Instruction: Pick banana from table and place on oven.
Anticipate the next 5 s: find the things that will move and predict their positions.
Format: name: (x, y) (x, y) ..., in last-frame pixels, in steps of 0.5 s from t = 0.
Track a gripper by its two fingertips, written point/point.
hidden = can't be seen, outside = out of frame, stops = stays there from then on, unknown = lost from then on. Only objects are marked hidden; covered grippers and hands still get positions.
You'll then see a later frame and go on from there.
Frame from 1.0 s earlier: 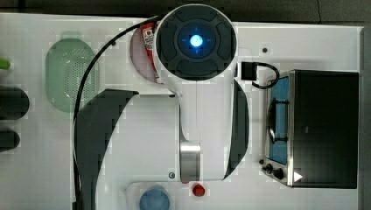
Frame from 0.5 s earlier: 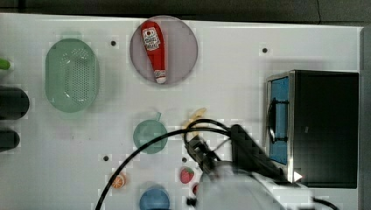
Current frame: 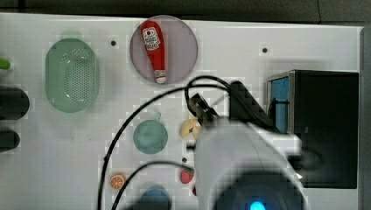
peeled yellow toy banana: (194, 124) hidden hidden (194, 124) (194, 124) (196, 124) hidden (225, 125) hidden hidden (317, 153)
gripper: (229, 140)/(203, 107) (207, 135)/(189, 114) (206, 137)/(190, 118) (211, 133)/(196, 115) (201, 130)/(193, 121) (203, 128)/(196, 119) (206, 128)/(198, 118) (224, 124)/(212, 109) (285, 122)/(275, 110) (347, 149)/(336, 138) (360, 161)/(334, 138)

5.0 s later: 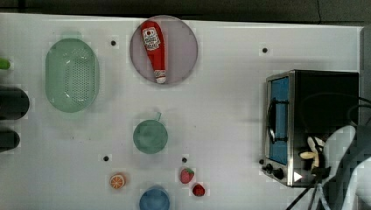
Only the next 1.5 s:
gripper: (361, 162)/(336, 140) (342, 139)/(313, 120) (297, 140)/(266, 112) (229, 150)/(196, 114)

